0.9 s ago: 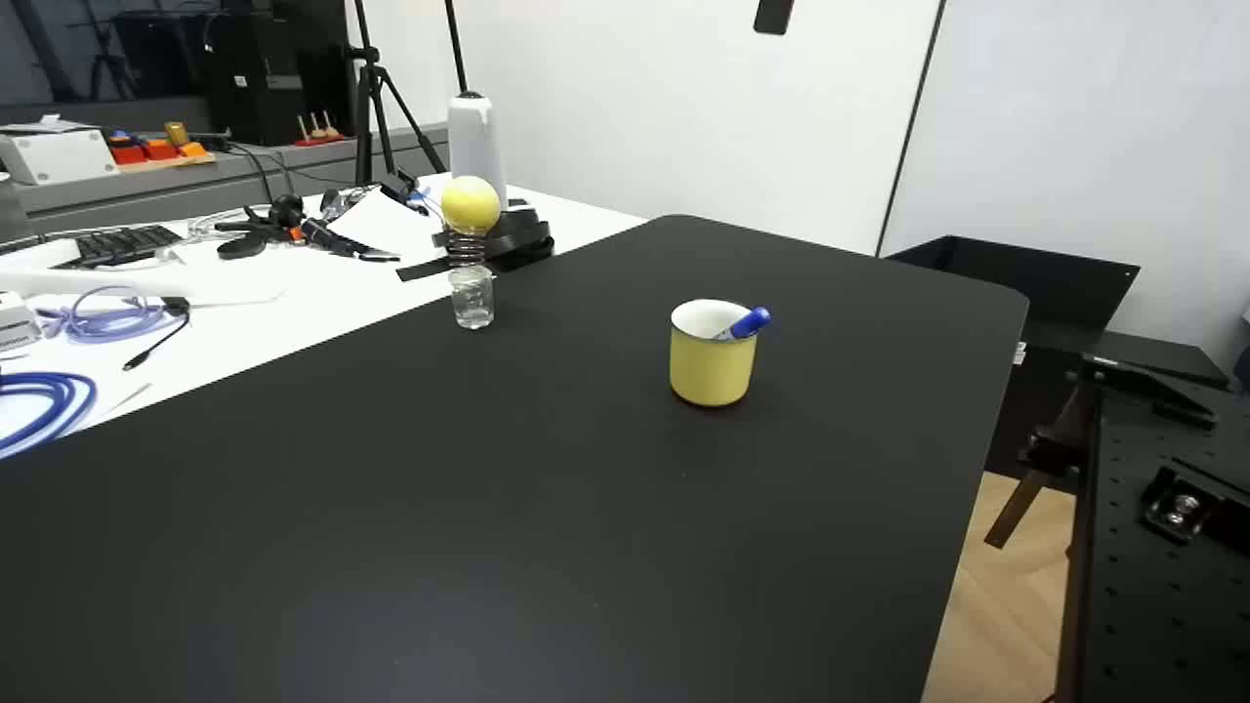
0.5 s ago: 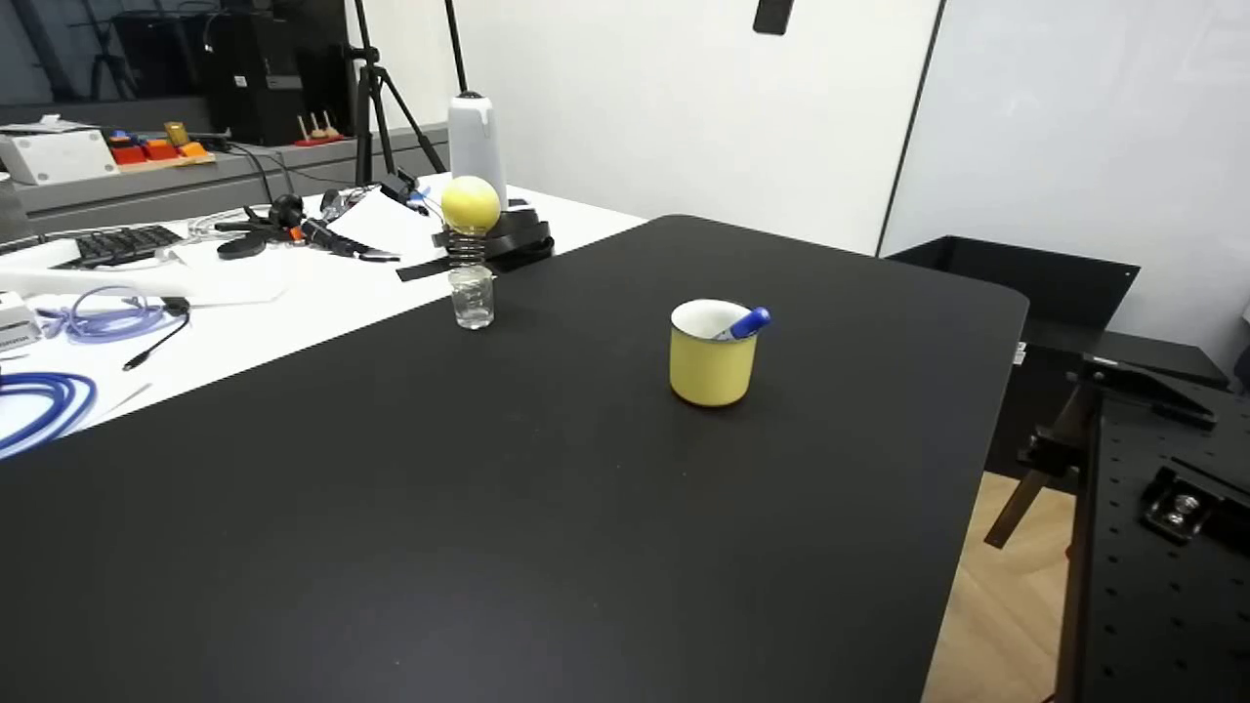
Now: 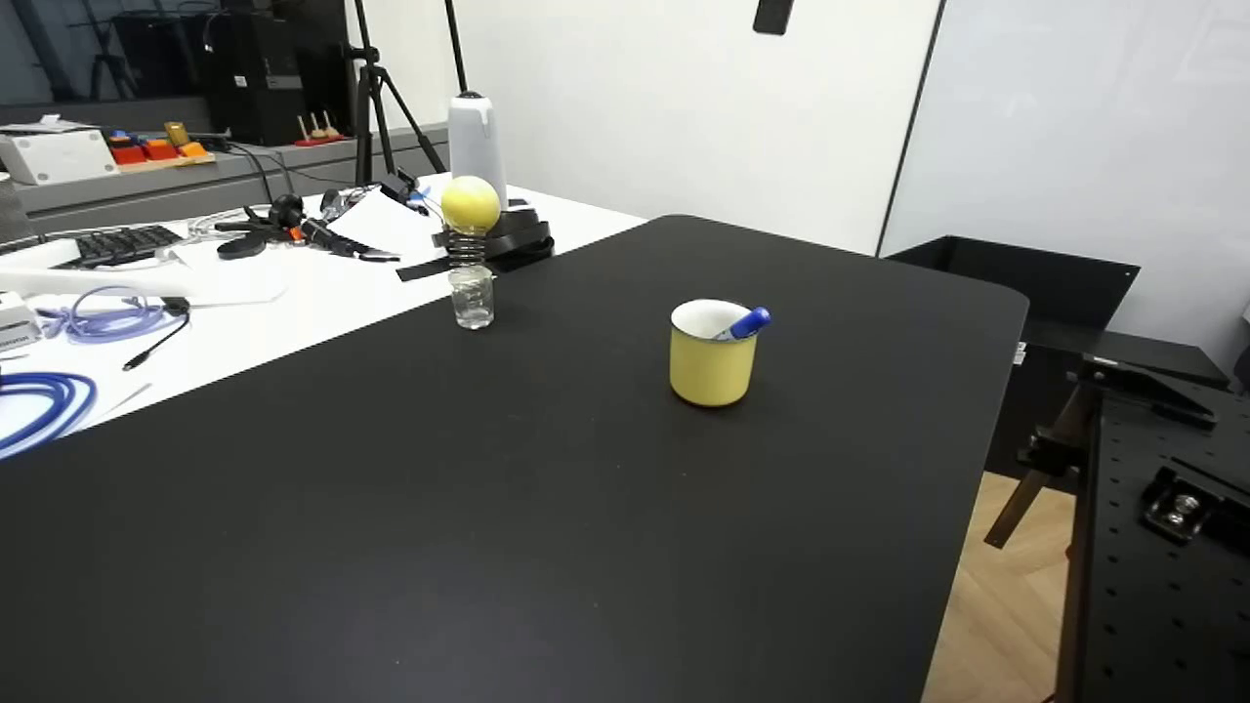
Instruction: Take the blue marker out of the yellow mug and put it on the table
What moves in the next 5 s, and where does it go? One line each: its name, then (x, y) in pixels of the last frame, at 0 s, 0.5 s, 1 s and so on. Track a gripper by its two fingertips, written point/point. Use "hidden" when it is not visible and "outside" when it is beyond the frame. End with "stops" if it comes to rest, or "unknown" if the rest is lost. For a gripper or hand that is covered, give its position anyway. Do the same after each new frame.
blue marker: (723, 346) (723, 346) (723, 346) (723, 346) (723, 346) (723, 346) (723, 346) (723, 346) (705, 332) (667, 298) (623, 274)
yellow mug: (713, 353) (713, 353) (713, 353) (713, 353) (713, 353) (713, 353) (713, 353) (713, 353) (694, 353) (661, 359) (652, 361)
gripper: (765, 30)/outside (729, 29)/(677, 1) (729, 117)/(678, 125) (776, 192)/(728, 214) (802, 246)/(755, 273) (806, 291)/(760, 323) (782, 313)/(746, 338) (762, 319)/(749, 327) (753, 311)/(743, 317) (708, 269)/(698, 276) (659, 239)/(651, 248)

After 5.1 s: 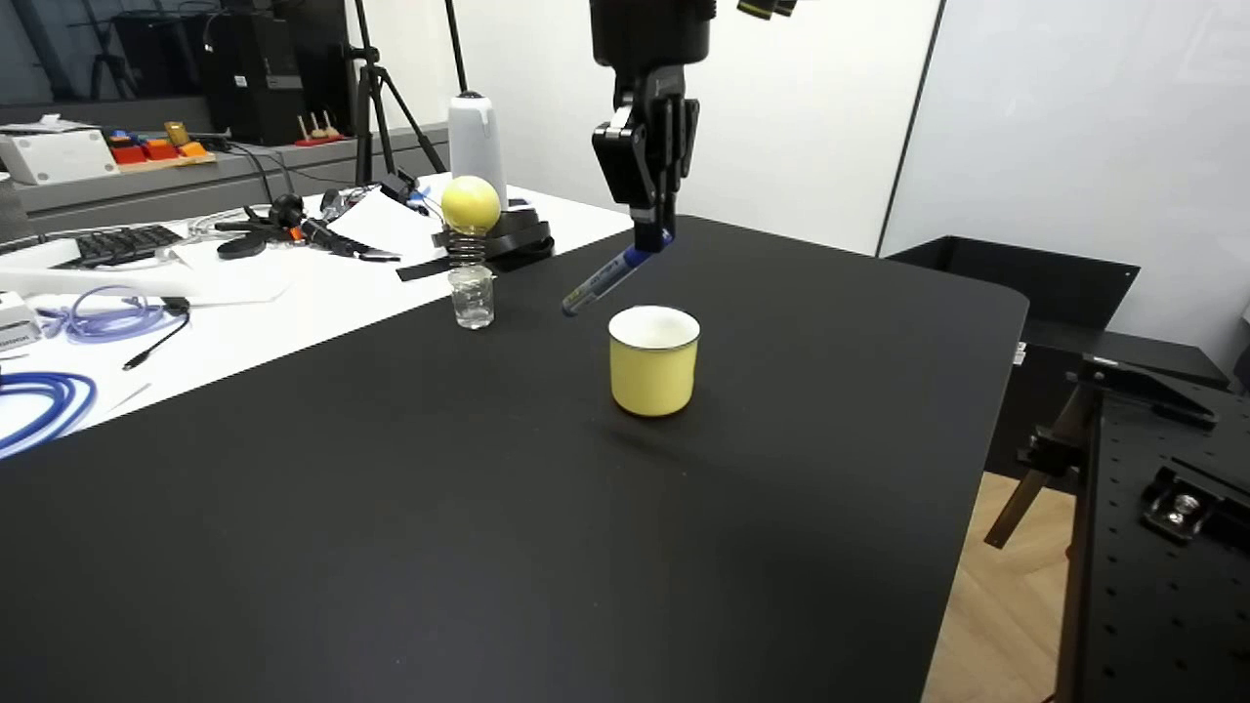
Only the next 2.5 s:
blue marker: (617, 271) (634, 323) (645, 362) (657, 400) (667, 422) (674, 449)
gripper: (658, 239)/(649, 248) (673, 290)/(665, 299) (692, 344)/(686, 353) (697, 363)/(693, 373) (706, 362)/(702, 380) (724, 339)/(701, 372)

